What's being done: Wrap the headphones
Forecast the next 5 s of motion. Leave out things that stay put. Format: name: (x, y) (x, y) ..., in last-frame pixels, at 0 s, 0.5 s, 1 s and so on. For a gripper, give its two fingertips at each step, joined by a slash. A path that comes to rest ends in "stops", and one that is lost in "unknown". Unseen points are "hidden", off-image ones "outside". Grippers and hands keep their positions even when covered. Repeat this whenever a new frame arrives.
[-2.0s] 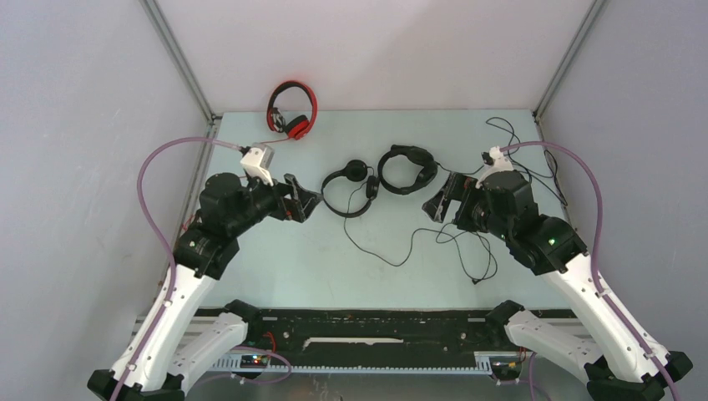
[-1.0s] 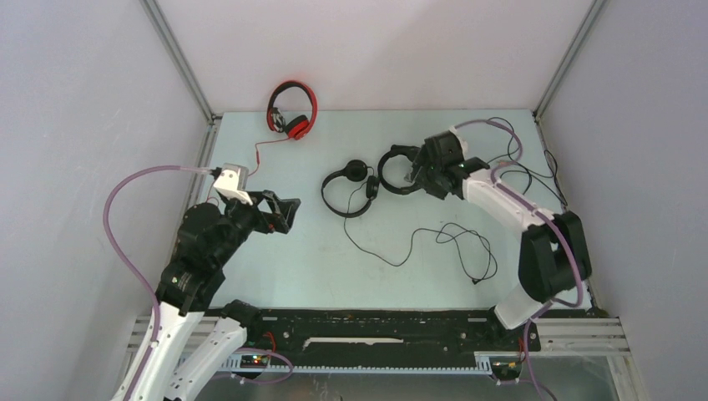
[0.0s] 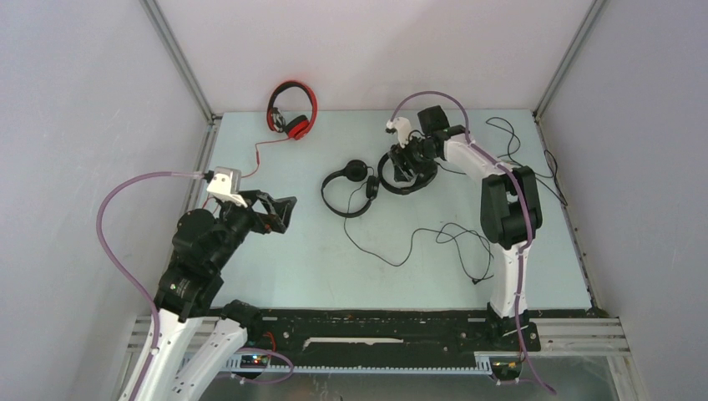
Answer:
large black wired headset: (407, 170) (407, 170) (407, 170) (412, 159) (403, 144) (387, 165) (384, 158) (389, 157) (389, 155) (394, 150) (395, 150)
robot's left gripper: (263, 191)/(294, 196) (259, 190)/(291, 194) (257, 189)/(290, 193) (257, 191)/(289, 194) (266, 192)/(295, 192) (284, 166)/(309, 167) (311, 150)/(335, 148) (319, 150)/(340, 148) (331, 143)/(352, 140) (345, 144)/(367, 142) (363, 150)/(370, 150)
robot's right gripper: (396, 180)/(405, 169) (400, 195)/(406, 180) (402, 197)/(405, 189) (401, 181)/(401, 179) (382, 178)/(383, 176) (369, 196)/(370, 194) (362, 189)/(363, 186) (366, 188)/(367, 186) (365, 186)/(366, 184) (366, 180)/(367, 178) (365, 181)/(366, 178)

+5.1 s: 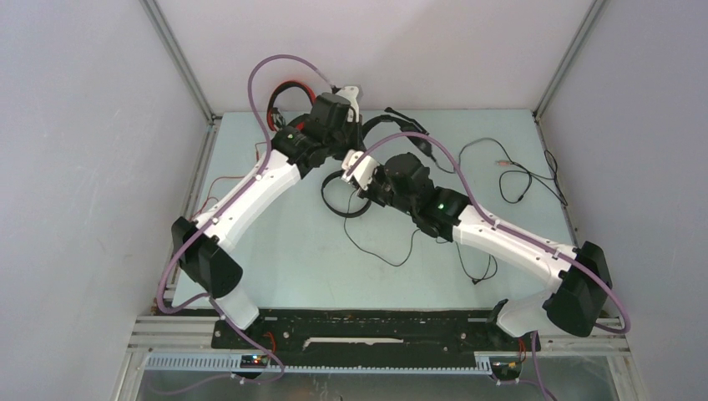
large black wired headset: (395, 150) (384, 146) (372, 150) (365, 161) (367, 169) (367, 173) (368, 170) (368, 170) (359, 166) (350, 155) (350, 140)
robot's left gripper: (363, 150)/(363, 150) (352, 144)/(352, 144) (337, 146)/(337, 146) (337, 160)/(337, 160) (338, 164)/(344, 165) (330, 163)/(345, 165) (324, 160)/(338, 162) (335, 163)/(336, 163) (327, 162)/(327, 162) (309, 144)/(309, 144) (315, 137)/(315, 137)
robot's right gripper: (363, 180)/(365, 177) (362, 192)/(372, 168) (378, 154)/(405, 131) (378, 159)/(400, 143) (386, 162)/(399, 151) (383, 166)/(395, 155) (386, 163)/(398, 154) (385, 163)/(398, 155) (373, 169)/(394, 151) (393, 172)/(412, 144) (392, 197)/(406, 165)

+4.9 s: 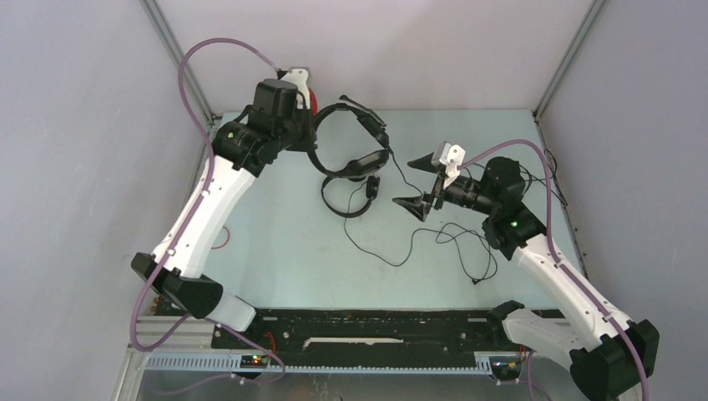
large black wired headset: (350, 140) (352, 142) (337, 112) (318, 94) (305, 86) (298, 80) (300, 81) (303, 83) (302, 84) (327, 125) (355, 172)
robot's left gripper: (314, 136)/(314, 136) (321, 141)/(321, 141) (303, 116)/(303, 116) (277, 97)/(277, 97) (279, 89)/(279, 89) (269, 89)/(269, 89) (273, 92)/(273, 92) (275, 94)/(275, 94) (276, 94)/(276, 94) (293, 109)/(293, 109) (342, 170)/(342, 170)
robot's right gripper: (393, 197)/(407, 164) (391, 193)/(404, 163) (391, 196)/(399, 179) (393, 193)/(398, 183) (391, 198)/(397, 187) (390, 206)/(397, 190) (389, 203)/(398, 181) (385, 196)/(387, 190) stops

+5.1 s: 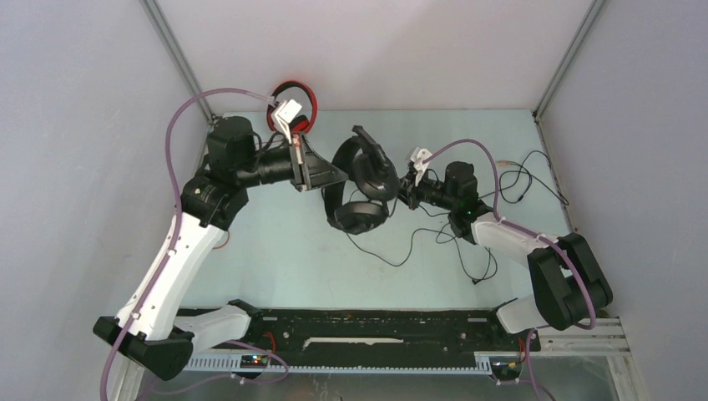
large black wired headset: (362, 183) (368, 231) (359, 248) (346, 238) (364, 245) (382, 251) (365, 251) (350, 234) (340, 206) (333, 175) (333, 151)
robot's left gripper: (348, 176)/(348, 176) (355, 219)/(355, 219) (340, 232)/(340, 232) (321, 221)/(321, 221) (346, 214)/(346, 214) (361, 236)/(361, 236) (339, 237)/(339, 237) (320, 219)/(320, 219) (303, 203)/(303, 203) (297, 180)/(297, 180) (303, 157)/(303, 157)
robot's right gripper: (386, 187)/(386, 187) (391, 174)/(391, 174) (399, 164)/(399, 164) (399, 156)/(399, 156) (395, 158)/(395, 158) (391, 152)/(391, 152) (395, 151)/(395, 151) (381, 169)/(381, 169) (360, 192)/(360, 192) (329, 209)/(329, 209) (332, 225)/(332, 225)

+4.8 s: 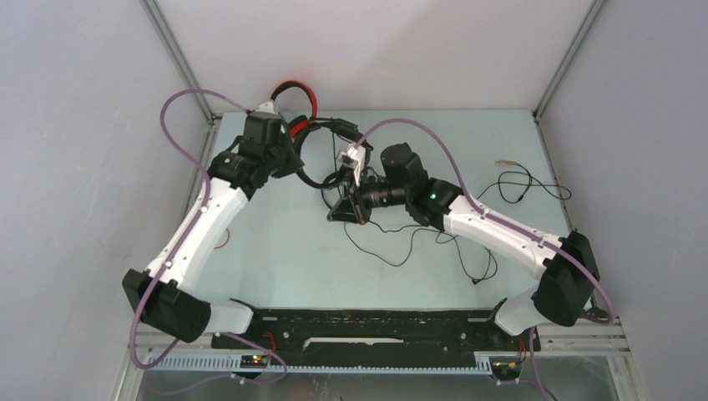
large black wired headset: (331, 154) (336, 146) (332, 148) (328, 142) (321, 141) (336, 169) (345, 198) (342, 207) (341, 203) (338, 198) (336, 192)
robot's left gripper: (299, 162)/(299, 162) (304, 155)/(304, 155) (299, 158)/(299, 158) (294, 150)/(294, 150) (285, 146)/(285, 146) (302, 164)/(302, 164) (320, 185)/(320, 185) (319, 185)/(319, 185) (316, 173)/(316, 173) (315, 170)/(315, 170) (305, 174)/(305, 174)
robot's right gripper: (327, 218)/(327, 218) (342, 232)/(343, 230) (349, 237)/(350, 231) (359, 237)/(359, 232) (364, 230)/(364, 230) (381, 191)/(381, 191) (382, 181)/(382, 181) (385, 192)/(385, 192) (381, 189)/(381, 189) (370, 188)/(370, 188) (355, 194)/(355, 194)

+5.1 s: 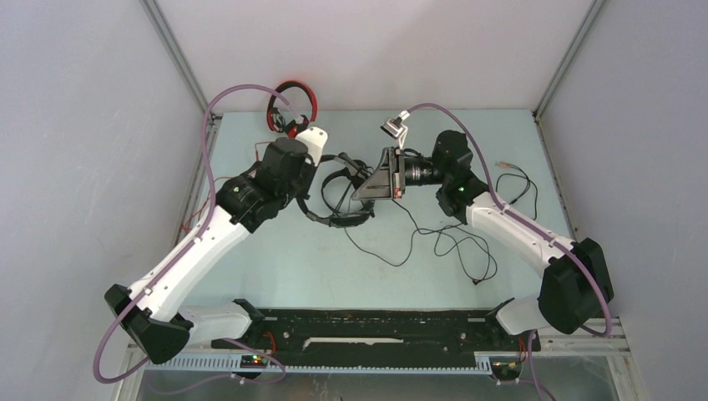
large black wired headset: (336, 191) (340, 175) (344, 158) (343, 152) (345, 154) (348, 154) (351, 150) (335, 140) (328, 140) (318, 143) (315, 144)
robot's left gripper: (303, 174)/(303, 174) (306, 169)/(306, 169) (308, 159)/(308, 159) (305, 155)/(305, 155) (311, 157)/(311, 157) (316, 159)/(316, 159) (318, 157)/(318, 157) (306, 150)/(306, 150) (299, 150)/(299, 150) (287, 151)/(287, 151) (282, 150)/(282, 150)
robot's right gripper: (352, 196)/(352, 196) (347, 201)/(347, 201) (345, 213)/(346, 211) (337, 226)/(337, 226) (335, 225)/(335, 225) (328, 227)/(328, 227) (332, 229)/(333, 228) (358, 237)/(359, 234) (363, 234)/(364, 233) (368, 229)/(368, 229) (368, 228)/(369, 226)

